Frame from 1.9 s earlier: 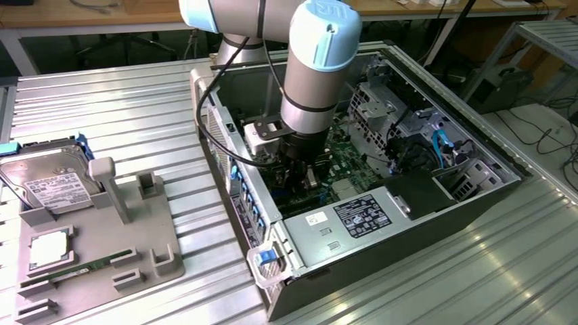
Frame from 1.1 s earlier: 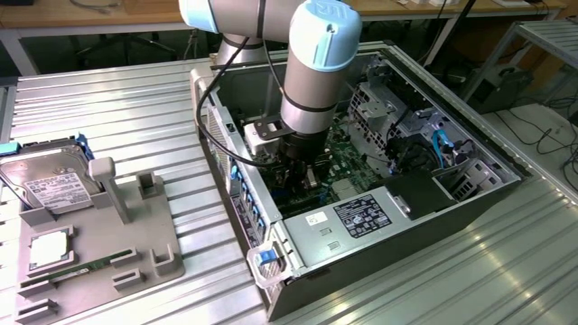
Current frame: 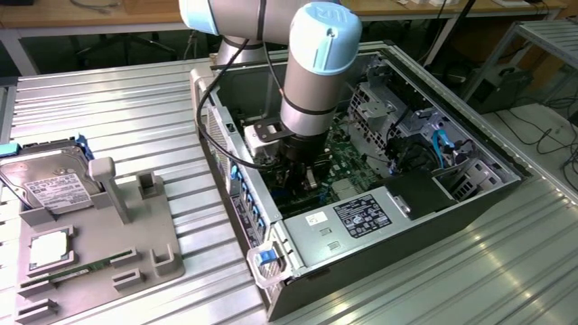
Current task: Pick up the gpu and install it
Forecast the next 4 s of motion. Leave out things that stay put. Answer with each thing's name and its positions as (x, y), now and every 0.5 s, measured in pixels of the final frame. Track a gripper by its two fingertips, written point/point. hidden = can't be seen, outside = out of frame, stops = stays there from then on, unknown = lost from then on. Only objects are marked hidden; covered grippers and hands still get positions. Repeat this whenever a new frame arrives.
gripper: (288, 184)/(293, 194) (288, 179)/(295, 192) (289, 175)/(296, 188) (290, 173)/(296, 186) (290, 172)/(297, 185) (290, 172)/(297, 185) (290, 172)/(297, 185) (291, 170)/(297, 183) (294, 160)/(301, 173)

